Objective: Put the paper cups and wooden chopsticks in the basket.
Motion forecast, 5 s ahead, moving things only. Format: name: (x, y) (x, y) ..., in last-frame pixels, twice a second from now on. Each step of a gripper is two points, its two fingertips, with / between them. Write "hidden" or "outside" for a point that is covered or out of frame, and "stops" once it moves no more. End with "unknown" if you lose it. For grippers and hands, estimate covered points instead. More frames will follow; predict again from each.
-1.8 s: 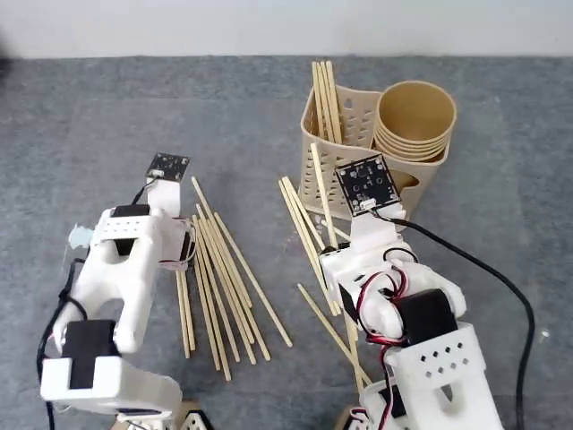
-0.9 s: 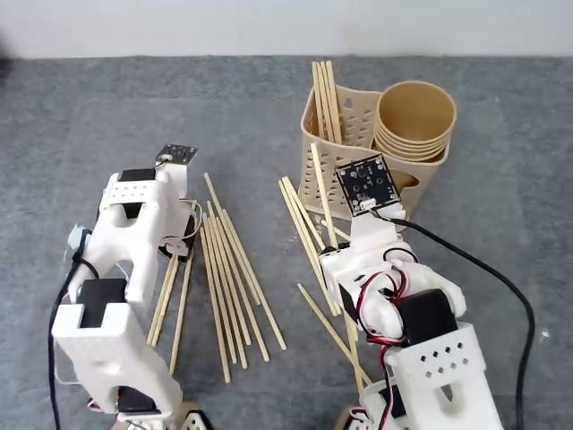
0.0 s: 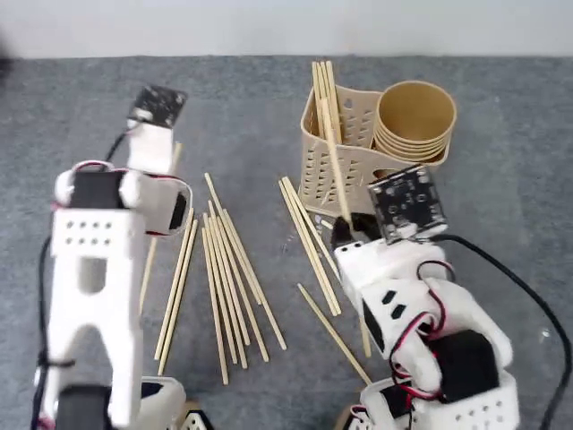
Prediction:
wooden chopstick: (346, 228) (376, 139) (375, 57) (364, 60) (357, 118) (355, 137) stops
wooden chopstick: (346, 230) (375, 143) (374, 60) (363, 64) (340, 125) (323, 137) stops
wooden chopstick: (158, 231) (140, 209) (137, 214) (137, 215) (138, 216) (134, 191) (202, 125) (277, 63) (301, 71) (322, 92) (339, 133)
left gripper: (158, 211)/(167, 212) (136, 195)/(145, 196) (134, 201)/(143, 202) (133, 202)/(142, 203) (133, 202)/(142, 203) (127, 168)/(138, 168) (192, 110)/(206, 109) (264, 43)/(278, 42) (293, 58)/(305, 57) (290, 78)/(306, 78) (242, 105)/(268, 109)
right gripper: (340, 219)/(351, 215) (371, 135)/(384, 133) (369, 37)/(383, 34) (358, 46)/(378, 42) (342, 79)/(383, 69) (356, 113)/(389, 107) (371, 207)/(379, 205) (367, 249)/(374, 247) stops

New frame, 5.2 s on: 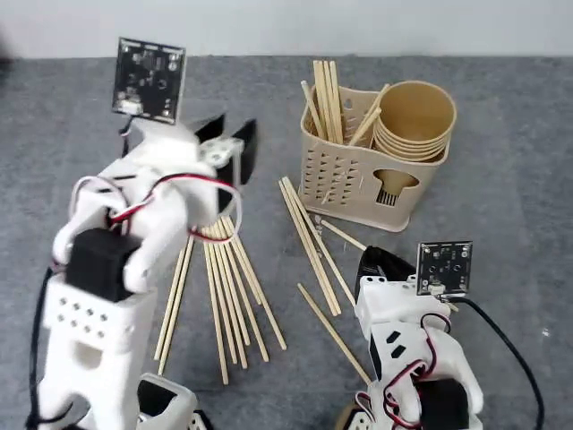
wooden chopstick: (175, 284) (175, 284) (175, 284) (172, 282) (168, 278) (168, 277) (168, 278) (168, 275) stops
wooden chopstick: (178, 297) (178, 297) (178, 297) (175, 294) (170, 291) (172, 290) (174, 291) (170, 288) (164, 284) stops
left gripper: (223, 116)/(253, 121) (159, 201)/(185, 202) (165, 250)/(187, 254) (168, 260)/(187, 263) (167, 260)/(181, 263) (167, 263)/(183, 266) (165, 269)/(187, 273) (168, 265)/(186, 269) (168, 254)/(180, 259) (170, 250)/(186, 256) (176, 256)/(197, 263)

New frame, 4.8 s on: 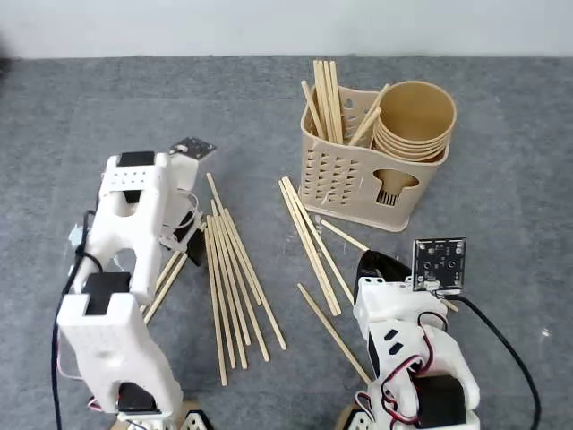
wooden chopstick: (164, 273) (172, 267) (174, 255) (157, 241) (122, 236) (115, 234) stops
wooden chopstick: (167, 285) (170, 280) (168, 269) (153, 256) (122, 249) (116, 248) stops
wooden chopstick: (254, 279) (256, 279) (257, 279) (257, 279) (257, 279) (257, 279) (257, 279) (257, 280) (260, 285) (262, 291) (262, 291)
wooden chopstick: (234, 238) (236, 238) (237, 237) (237, 237) (237, 237) (237, 237) (237, 237) (239, 238) (247, 243) (255, 248) (266, 201)
left gripper: (176, 256)/(199, 264) (177, 255)/(193, 261) (173, 250)/(185, 256) (154, 236)/(166, 241) (121, 217)/(134, 220) (114, 213)/(128, 216) stops
right gripper: (365, 253)/(372, 251) (365, 253)/(372, 251) (365, 253)/(372, 251) (344, 258)/(353, 255) (292, 271)/(305, 265) (270, 272)/(284, 264) (254, 270)/(269, 261) (243, 267)/(258, 258) (248, 261)/(260, 254) (253, 254)/(262, 249) (273, 224)/(282, 219)

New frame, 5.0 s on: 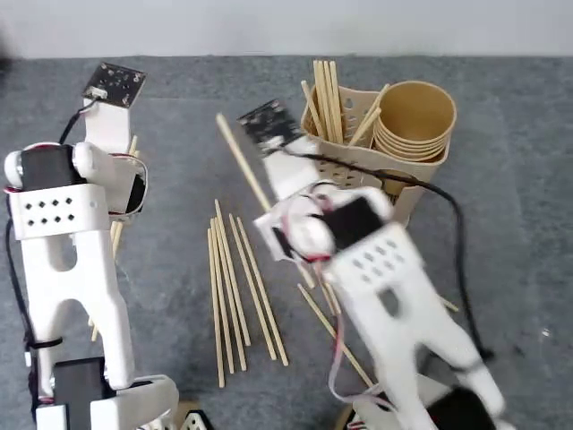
wooden chopstick: (346, 150) (346, 150) (346, 150) (346, 150) (351, 161) stops
wooden chopstick: (113, 231) (112, 229) (112, 229) (112, 229) (116, 193) (178, 127) (252, 40) (318, 40) (335, 81) (339, 118) (344, 154)
wooden chopstick: (116, 246) (115, 245) (115, 245) (115, 245) (119, 209) (184, 140) (258, 49) (322, 48) (338, 84) (343, 121) (348, 156)
wooden chopstick: (266, 201) (328, 99) (338, 82) (333, 81) (372, 279) (377, 282) (378, 287) stops
left gripper: (113, 212)/(127, 215) (112, 211)/(126, 213) (112, 211)/(126, 213) (112, 211)/(126, 213) (114, 176)/(129, 177) (174, 107)/(190, 108) (241, 18)/(257, 18) (310, 5)/(326, 7) (327, 37)/(348, 43) (268, 74)/(295, 79) (194, 111)/(225, 113)
right gripper: (273, 224)/(282, 219) (322, 111)/(338, 107) (333, 88)/(345, 86) (334, 110)/(359, 102) (315, 176)/(347, 166) (320, 252)/(340, 243) (326, 260)/(346, 253) (331, 259)/(350, 255) (336, 257)/(355, 255) stops

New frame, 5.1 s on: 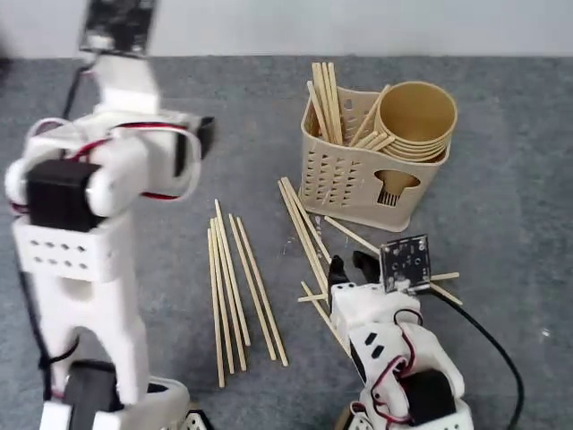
wooden chopstick: (216, 308) (216, 308) (216, 308) (216, 308) (216, 308) (213, 308) (217, 307) (217, 307) (217, 307) (208, 304) (187, 297)
wooden chopstick: (222, 296) (222, 296) (222, 296) (222, 296) (222, 296) (221, 297) (221, 297) (221, 297) (221, 297) (214, 294) (194, 288)
wooden chopstick: (252, 287) (252, 287) (252, 287) (252, 287) (252, 287) (256, 285) (261, 273) (312, 253) (355, 260) (359, 262) (359, 262)
wooden chopstick: (262, 291) (262, 291) (262, 291) (262, 291) (267, 290) (265, 292) (273, 282) (323, 263) (364, 272) stops
left gripper: (179, 118)/(211, 120) (141, 202)/(172, 202) (121, 240)/(149, 237) (112, 239)/(138, 236) (112, 239)/(138, 236) (112, 239)/(138, 236) (112, 239)/(138, 236) (145, 240)/(171, 240) (174, 248)/(201, 254) (184, 255)/(211, 262) (188, 260)/(204, 265)
right gripper: (336, 256)/(355, 252) (321, 257)/(342, 251) (271, 288)/(290, 278) (246, 279)/(265, 268) (243, 278)/(261, 267) (244, 272)/(254, 266) (247, 258)/(261, 251) (301, 236)/(317, 230) (346, 239)/(363, 235) (349, 241)/(367, 236) (349, 241)/(367, 236)

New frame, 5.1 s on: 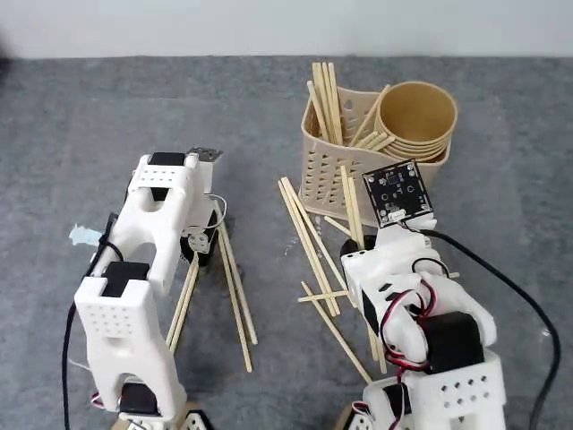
wooden chopstick: (183, 296) (176, 286) (163, 267) (157, 252) (152, 238) (147, 222) (142, 201) (196, 157) (264, 106) (332, 56) (344, 143)
wooden chopstick: (191, 287) (183, 276) (169, 255) (164, 241) (159, 226) (155, 208) (150, 182) (203, 139) (269, 93) (336, 47) (351, 146)
wooden chopstick: (359, 262) (359, 261) (359, 259) (363, 166) (366, 72) (349, 87) (330, 125) (327, 133) stops
wooden chopstick: (367, 275) (367, 274) (366, 271) (368, 174) (370, 78) (364, 90) (367, 124) (367, 131) stops
left gripper: (189, 261)/(203, 265) (182, 248)/(196, 251) (170, 218)/(184, 220) (161, 212)/(175, 214) (152, 205)/(167, 207) (147, 190)/(162, 191) (141, 166)/(157, 167) (192, 117)/(208, 119) (258, 63)/(274, 65) (323, 8)/(340, 11) (317, 46)/(356, 57)
right gripper: (349, 241)/(367, 236) (349, 240)/(367, 235) (349, 237)/(367, 233) (354, 146)/(373, 143) (359, 55)/(378, 52) (356, 79)/(382, 75) (362, 136)/(400, 132) (359, 175)/(396, 171) (354, 210)/(386, 206) (348, 245)/(376, 240) (348, 245)/(375, 242)

